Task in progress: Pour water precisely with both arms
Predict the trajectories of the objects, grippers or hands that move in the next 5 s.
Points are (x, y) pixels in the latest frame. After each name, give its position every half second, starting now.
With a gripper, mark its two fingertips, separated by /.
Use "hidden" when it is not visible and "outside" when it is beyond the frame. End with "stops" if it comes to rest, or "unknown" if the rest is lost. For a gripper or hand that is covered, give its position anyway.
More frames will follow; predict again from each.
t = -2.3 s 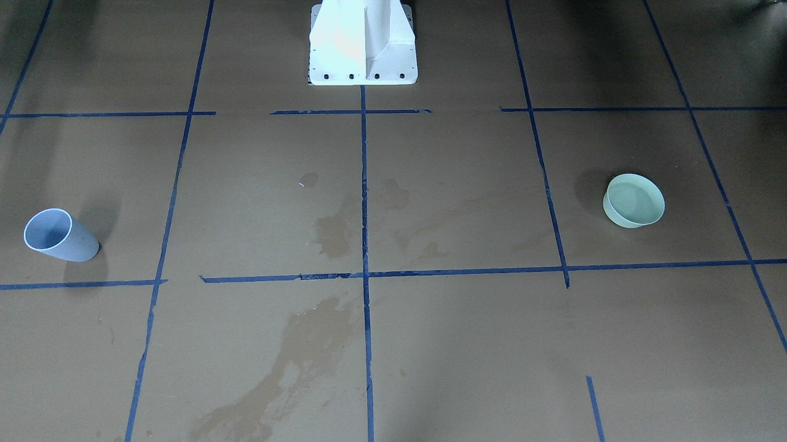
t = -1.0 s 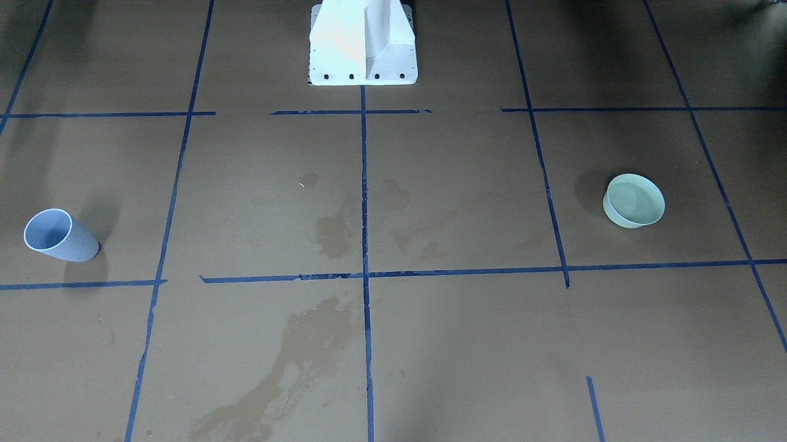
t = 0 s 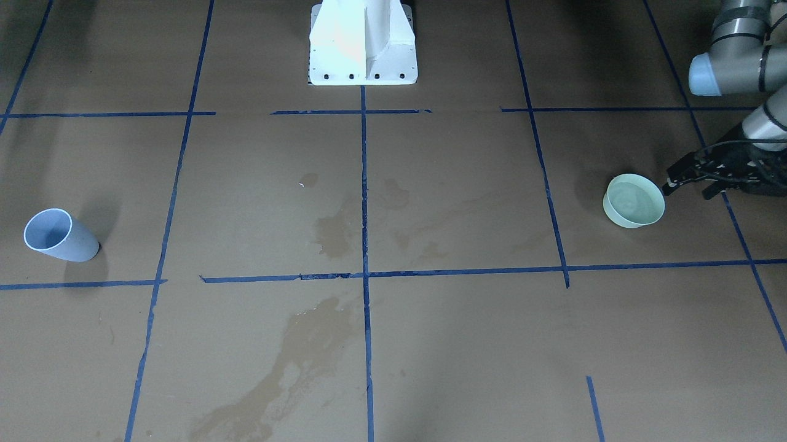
pale green bowl: (633, 200) (633, 200) (631, 200) (586, 199) (540, 197) (485, 197) (409, 199) (375, 203) (366, 209) stops
robot's left gripper: (703, 196)/(665, 192) (669, 203)/(635, 201) (649, 204)/(644, 204) (633, 198)/(631, 198) (593, 202)/(592, 202) (496, 200)/(495, 200) (420, 199)/(419, 199) (394, 208)/(393, 208) (392, 209)/(389, 210) (401, 206)/(378, 208) (431, 192)/(389, 194)

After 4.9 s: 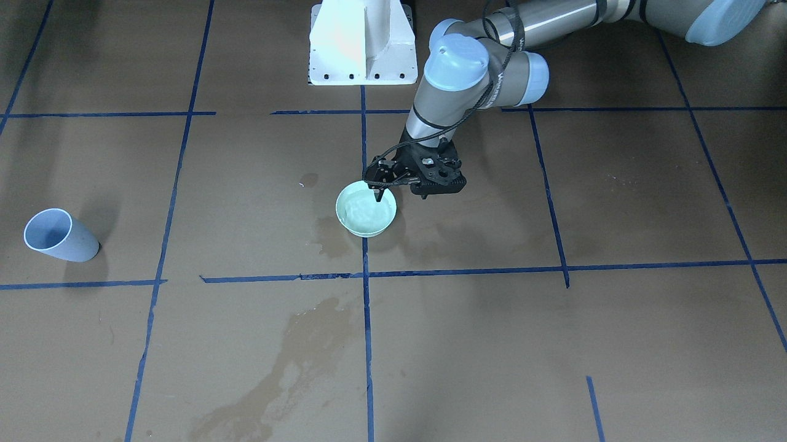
robot's left gripper: (420, 197)/(379, 199) (460, 188)/(417, 189) (477, 190)/(434, 190) stops
robot's right gripper: outside outside outside (39, 174)/outside (78, 187)/(28, 195) (95, 203)/(48, 209) (103, 211)/(55, 216) (109, 218)/(61, 222) (95, 229)/(45, 232) (91, 241)/(40, 244) (97, 249)/(46, 252)

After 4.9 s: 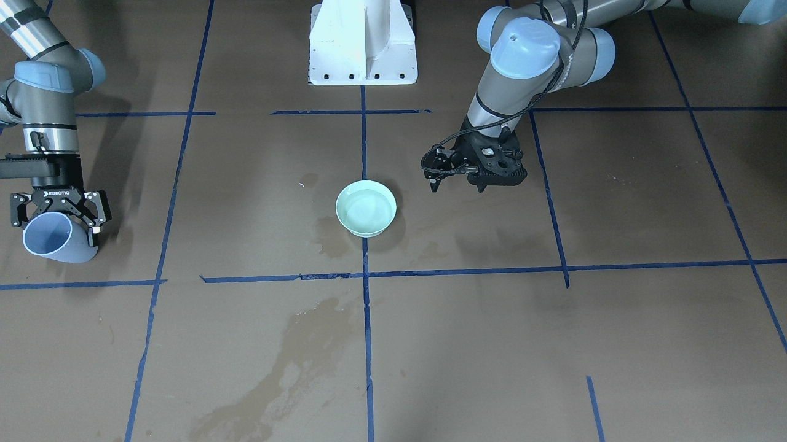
light blue cup: (59, 238) (59, 240) (55, 239) (79, 226) (137, 215) (212, 206) (288, 197) (297, 195) (303, 194) (310, 193) (310, 193)
robot's right gripper: (93, 246)/(42, 249) (98, 253)/(51, 255) (91, 254)/(48, 257) (111, 239)/(63, 247) (163, 252)/(116, 260) (253, 242)/(209, 245) (299, 219)/(262, 217) (300, 213)/(270, 207) (305, 214)/(285, 206) (305, 215)/(294, 206) (303, 215)/(296, 206)

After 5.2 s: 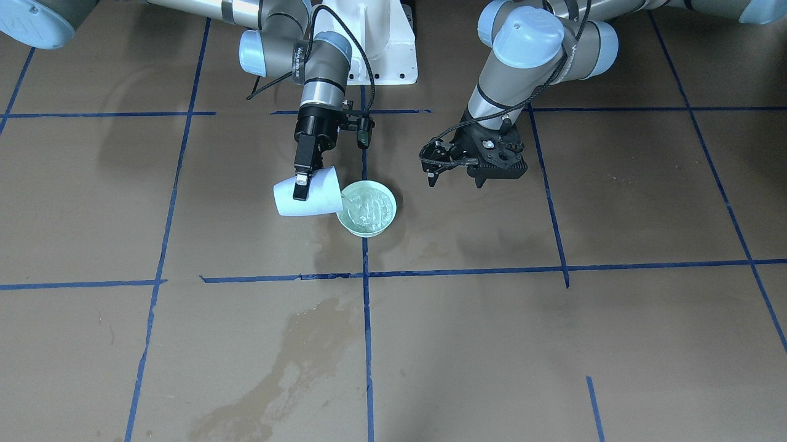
light blue cup: (310, 193) (311, 192) (312, 192) (315, 190) (319, 186) (313, 181) (301, 174) (267, 174) (182, 189) (97, 203) (75, 212)
robot's right gripper: (302, 215)/(297, 205) (302, 214)/(299, 205) (303, 214)/(301, 204) (305, 213)/(303, 204) (313, 211)/(307, 201) (326, 209)/(302, 201) (335, 197)/(294, 198) (296, 196)/(252, 198) (196, 204)/(154, 206) (129, 220)/(88, 223) (98, 232)/(58, 235)

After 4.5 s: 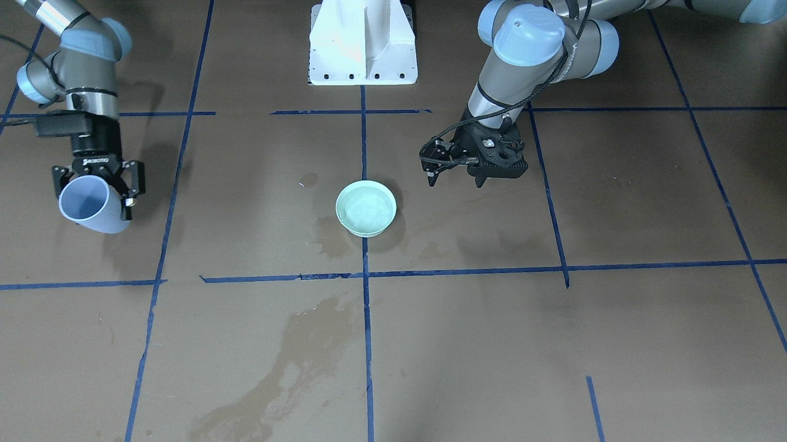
light blue cup: (93, 204) (74, 212) (61, 217) stops
robot's right gripper: (127, 221)/(86, 224) (97, 232)/(57, 235) (91, 233)/(52, 236) (97, 230)/(49, 233) (95, 227)/(47, 232) (91, 217)/(44, 224) (103, 204)/(60, 213) (85, 180)/(44, 192) (53, 155)/(13, 171) (3, 160)/outside outside

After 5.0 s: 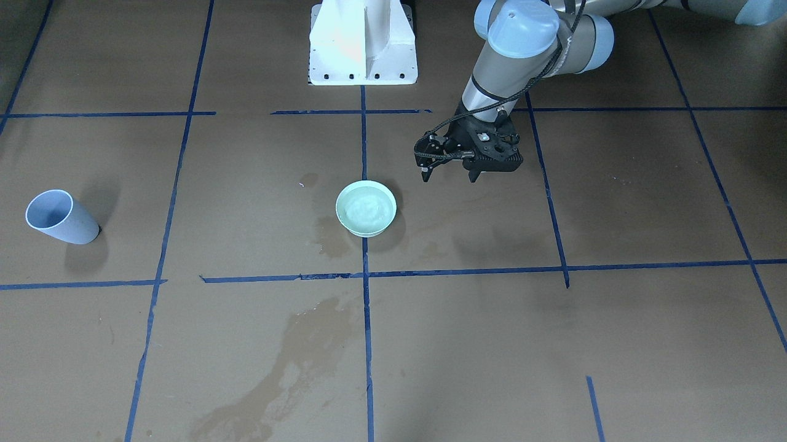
pale green bowl: (365, 209) (365, 209) (365, 209) (365, 209) (365, 209) (365, 209) (365, 209) (367, 211) (369, 215) (452, 213) (538, 212)
robot's left gripper: (468, 180)/(425, 179) (468, 182)/(425, 181) (467, 182)/(424, 182) (459, 184)/(417, 186) (433, 192)/(393, 197) (413, 200)/(375, 206) (404, 208)/(381, 213) (394, 213)/(393, 213) (396, 215)/(394, 215) (433, 212)/(431, 212) (529, 218)/(527, 218)

